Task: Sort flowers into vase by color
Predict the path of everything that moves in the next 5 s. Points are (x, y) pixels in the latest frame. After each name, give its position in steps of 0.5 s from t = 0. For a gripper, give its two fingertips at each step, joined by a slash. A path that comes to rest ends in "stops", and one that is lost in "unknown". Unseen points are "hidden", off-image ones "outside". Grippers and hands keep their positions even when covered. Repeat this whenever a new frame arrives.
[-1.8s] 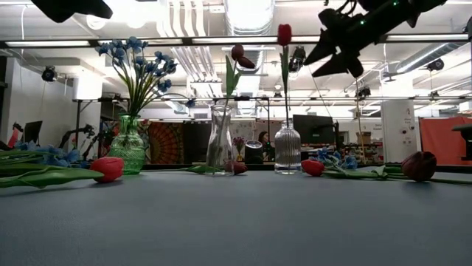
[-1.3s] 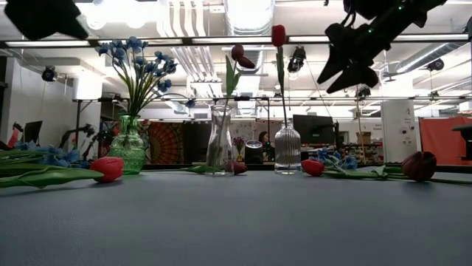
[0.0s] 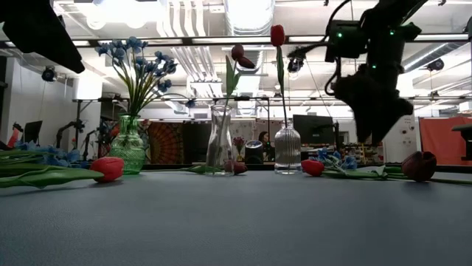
dark maroon tulip: (398, 168) (398, 168) (398, 168) (408, 168) (413, 157) (414, 111) (414, 76) (414, 54) (407, 66) (372, 65) (336, 53)
bunch of blue flowers: (334, 162) (334, 162) (334, 162) (333, 162) (331, 160) (332, 154) (329, 155) stops
robot's left gripper: (83, 70)/(80, 62) (102, 61)/(101, 55) (106, 58)/(105, 53) (108, 56)/(108, 51) (108, 56)/(108, 51) (110, 54)/(110, 49) (125, 32)/(124, 25) (130, 25)/(129, 17) (183, 25)/(183, 19) (227, 73)/(228, 71) (231, 79)/(233, 78)
robot's right gripper: (365, 141)/(377, 144) (374, 142)/(385, 144) (374, 168)/(384, 164) (379, 176)/(381, 174) (381, 160)/(381, 160) (392, 112)/(392, 112) (391, 77)/(391, 77) (390, 57)/(390, 57) (391, 67)/(391, 67) (331, 70)/(331, 71) (307, 55)/(307, 55)

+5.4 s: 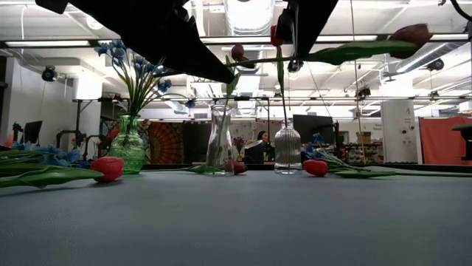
dark maroon tulip: (329, 55) (302, 50) (269, 20) hidden hidden hidden hidden hidden (242, 23) (236, 25) (230, 31)
robot's left gripper: (232, 79)/(232, 79) (228, 80)/(228, 80) (204, 40)/(204, 40) outside outside outside outside (191, 42)/(196, 31) (162, 61)/(164, 52) (160, 65)/(162, 57) (161, 65)/(162, 57)
robot's right gripper: (305, 55)/(305, 56) (291, 32)/(288, 39) outside outside outside outside outside (233, 3)/(234, 3) (236, 34)/(236, 34) (230, 28)/(231, 28) (225, 27)/(226, 28)

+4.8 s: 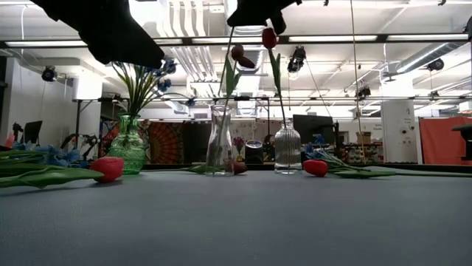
dark maroon tulip: (233, 27) (230, 36) (231, 43) (233, 49) (233, 54) (233, 67) (232, 82) (229, 82) stops
robot's left gripper: (160, 65)/(162, 57) (160, 65)/(162, 58) (161, 65)/(162, 57) (161, 65)/(162, 57) (161, 65)/(162, 58) (161, 65)/(162, 58) (160, 65)/(162, 58) (155, 60)/(153, 46) (128, 47)/(126, 28) (27, 124)/(31, 113) outside/(0, 169)
robot's right gripper: (229, 24)/(229, 24) (226, 33)/(226, 33) (227, 36)/(227, 36) (228, 39)/(228, 39) (226, 40)/(230, 42) (223, 41)/(231, 46) (226, 30)/(235, 37) outside/(236, 2) outside outside outside

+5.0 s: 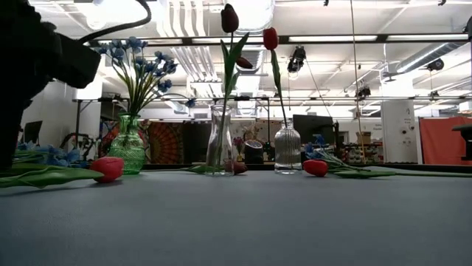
red tulip: (55, 175) (55, 175) (80, 144) (52, 12) (156, 18) (201, 28) (209, 31) (211, 31) hidden (299, 18) (293, 27)
robot's left gripper: outside/(0, 169) outside (24, 154)/(24, 154) outside outside outside outside outside outside (158, 19)/(154, 2) (136, 36)/(134, 22)
robot's right gripper: outside outside outside outside outside outside outside outside outside (290, 4)/(291, 4) (288, 16)/(288, 16)

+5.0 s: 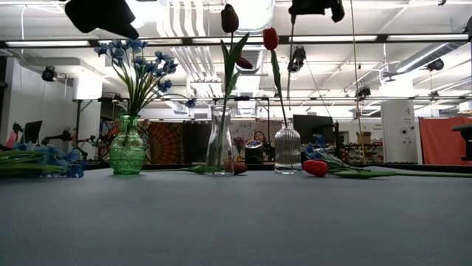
red tulip: (293, 26) (289, 36) (289, 48) (288, 59) (289, 73) (290, 85) (295, 86) (299, 88) stops
robot's left gripper: (137, 36)/(134, 22) (136, 37)/(134, 24) (136, 37)/(134, 24) (136, 37)/(134, 24) (136, 37)/(134, 24) (136, 37)/(134, 24) (135, 38)/(134, 25) (116, 54)/(116, 40) (25, 103)/(34, 101) outside outside
robot's right gripper: (288, 14)/(288, 14) (284, 28)/(284, 29) (283, 37)/(283, 37) (284, 39)/(284, 40) (284, 42)/(286, 43) (284, 45)/(290, 49) (287, 41)/(297, 48) (289, 29)/(299, 38) (294, 15)/(303, 24) (293, 11)/(301, 21) (292, 10)/(300, 20)

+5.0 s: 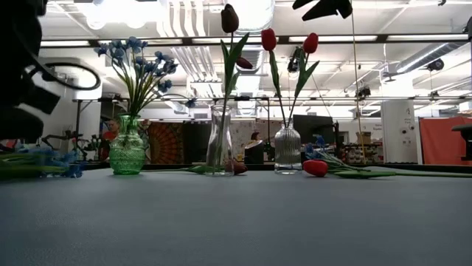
bunch of blue flowers: (38, 163) (38, 163) (38, 163) (40, 166) (44, 168) (92, 106) (115, 17) (131, 18) hidden hidden (110, 22)
robot's left gripper: outside outside outside outside outside (64, 107)/(64, 107) outside outside outside outside outside
robot's right gripper: (292, 10)/(300, 20) (292, 10)/(300, 20) (292, 13)/(300, 23) (292, 17)/(301, 26) (294, 19)/(302, 28) (296, 20)/(303, 29) (300, 2)/(305, 14) outside/(313, 6) outside/(311, 9) outside/(307, 7) outside/(307, 6)

